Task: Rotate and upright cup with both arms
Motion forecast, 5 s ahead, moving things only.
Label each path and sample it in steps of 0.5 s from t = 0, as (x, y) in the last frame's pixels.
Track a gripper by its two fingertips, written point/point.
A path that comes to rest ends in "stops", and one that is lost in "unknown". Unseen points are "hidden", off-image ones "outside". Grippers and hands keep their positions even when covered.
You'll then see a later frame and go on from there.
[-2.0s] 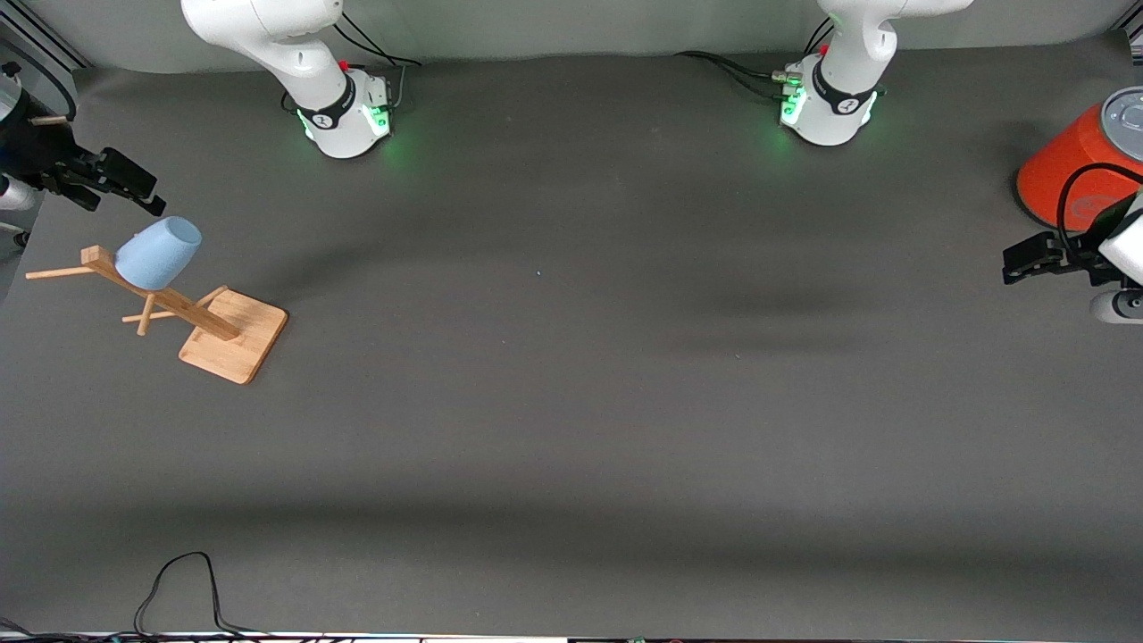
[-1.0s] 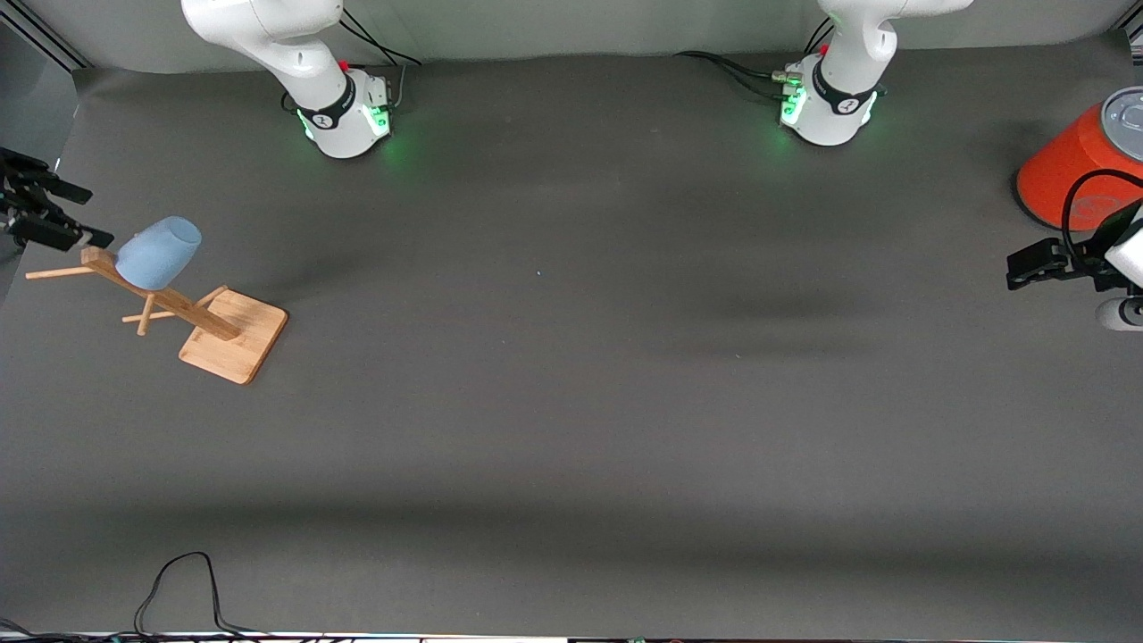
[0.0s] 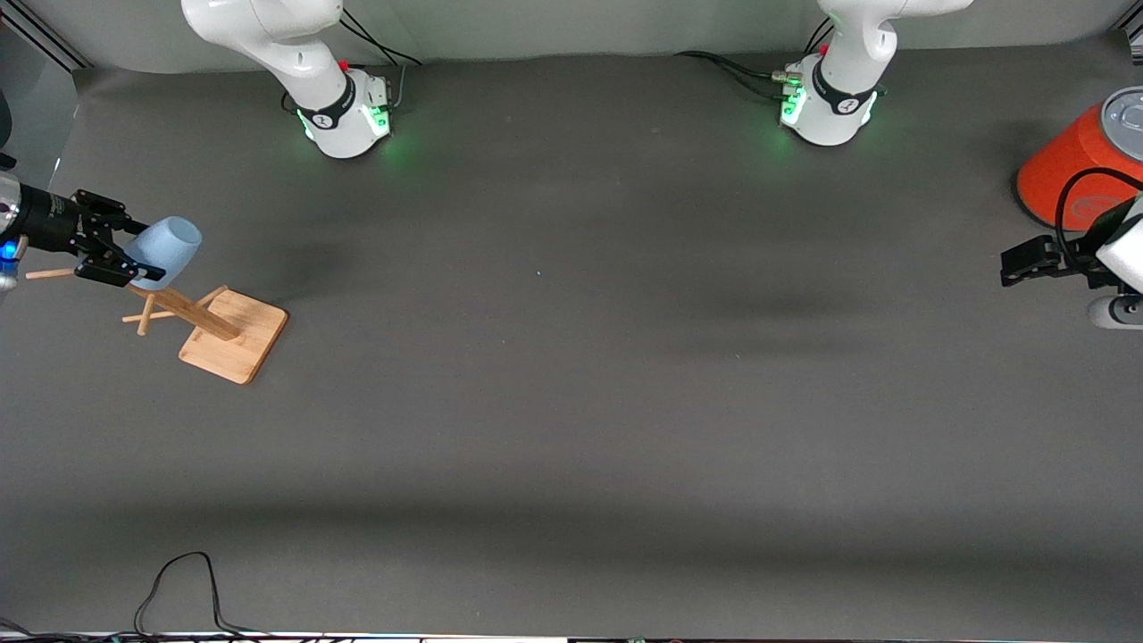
light blue cup: (157, 254) (162, 247) (209, 235) (337, 237) (480, 258) (555, 286) (585, 300) (582, 298) (582, 298) (582, 298) hidden
robot's left gripper: (1007, 279)/(1087, 281) (995, 280)/(1075, 283) (993, 280)/(1072, 284) (997, 280)/(1076, 282) (993, 281)/(1071, 284) (992, 281)/(1070, 285) (988, 282)/(1065, 285) (961, 282)/(1037, 288) (810, 296)/(880, 301) (629, 325)/(689, 323) (555, 329)/(608, 321)
robot's right gripper: (156, 236)/(163, 273) (158, 231)/(164, 268) (164, 215)/(171, 256) (321, 220)/(336, 261) (493, 246)/(513, 283) (559, 273)/(571, 308) (575, 277)/(591, 315) (543, 274)/(573, 311) (416, 300)/(461, 332) (237, 289)/(289, 309) (114, 245)/(170, 256)

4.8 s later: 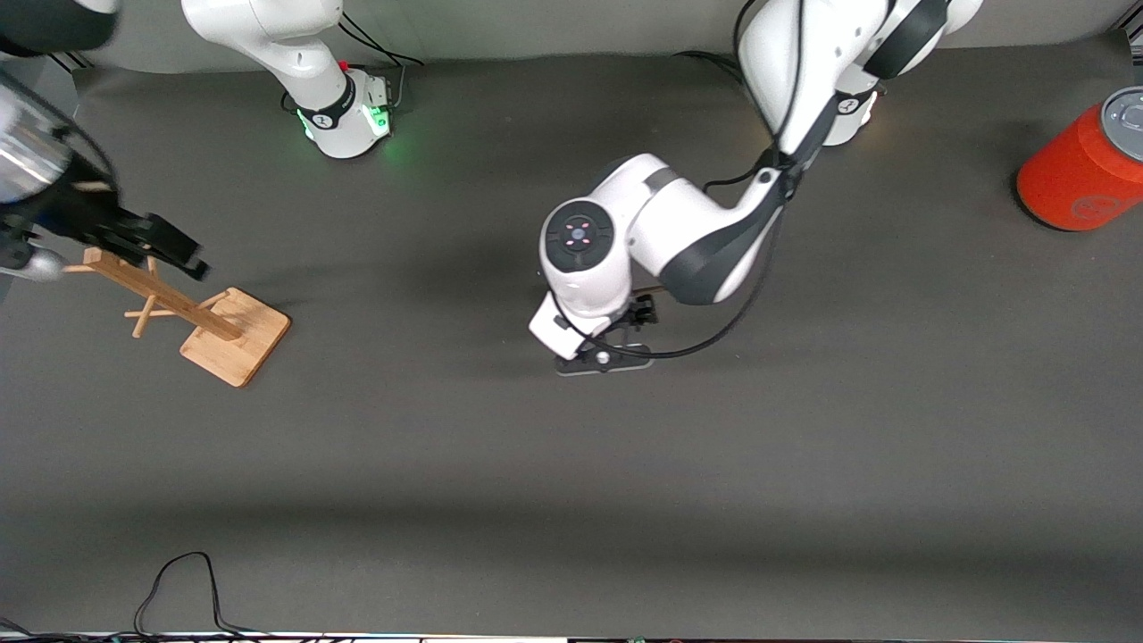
light blue cup: hidden (582, 298) (582, 298) (582, 298) (582, 298) (582, 298) (582, 298) (577, 300) (568, 305) (566, 329) (565, 351)
robot's left gripper: (576, 332)/(632, 326) (541, 320)/(590, 316) (553, 314)/(593, 322) (583, 325)/(594, 329) (568, 319)/(581, 323) (528, 316)/(574, 316) (553, 300)/(591, 309) (576, 304)/(588, 307) (580, 308)/(586, 310) (578, 337)/(583, 338) (585, 356)/(591, 357)
robot's right gripper: (145, 261)/(201, 273) (130, 248)/(184, 257) (134, 248)/(189, 256) (129, 240)/(186, 246) (128, 240)/(186, 246) (132, 235)/(191, 240) (128, 226)/(187, 231) stops

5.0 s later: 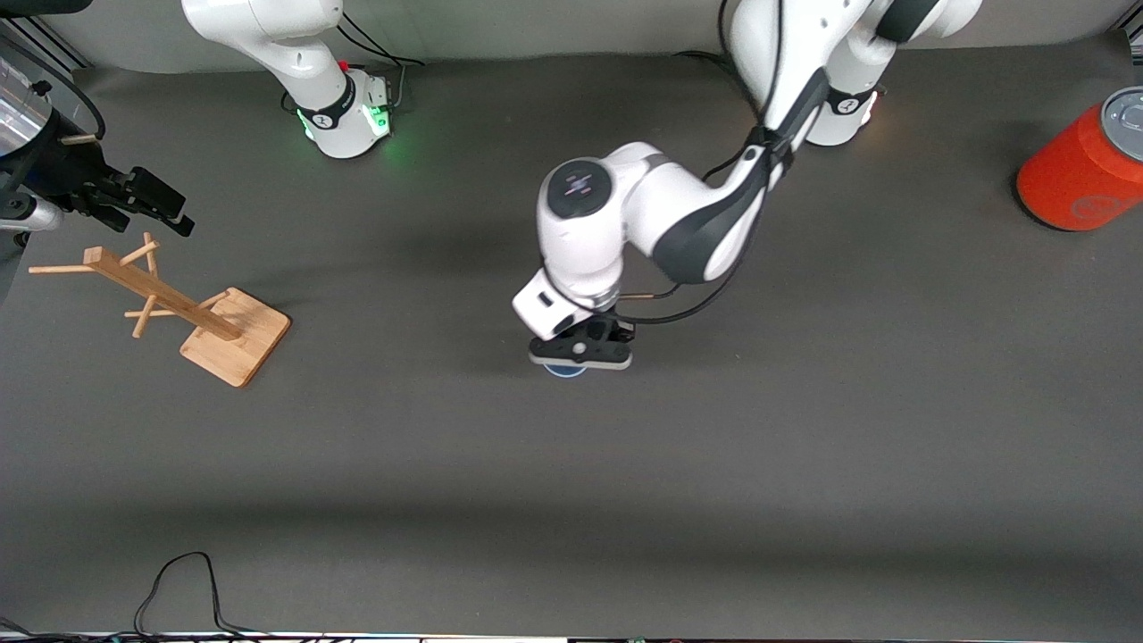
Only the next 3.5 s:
light blue cup: (564, 352) (586, 341) (607, 331) (620, 327) stops
robot's left gripper: (584, 356)/(590, 356) (608, 338)/(613, 339) (618, 338)/(627, 338) (600, 334)/(645, 335) (599, 337)/(649, 336) (616, 341)/(670, 339) (743, 338)/(809, 343) (926, 298)/(1002, 304)
robot's right gripper: (128, 226)/(187, 231) (138, 249)/(195, 255) (126, 249)/(184, 255) (107, 228)/(167, 235) (95, 215)/(158, 224) (87, 209)/(152, 218) (94, 184)/(157, 191) (98, 185)/(161, 192)

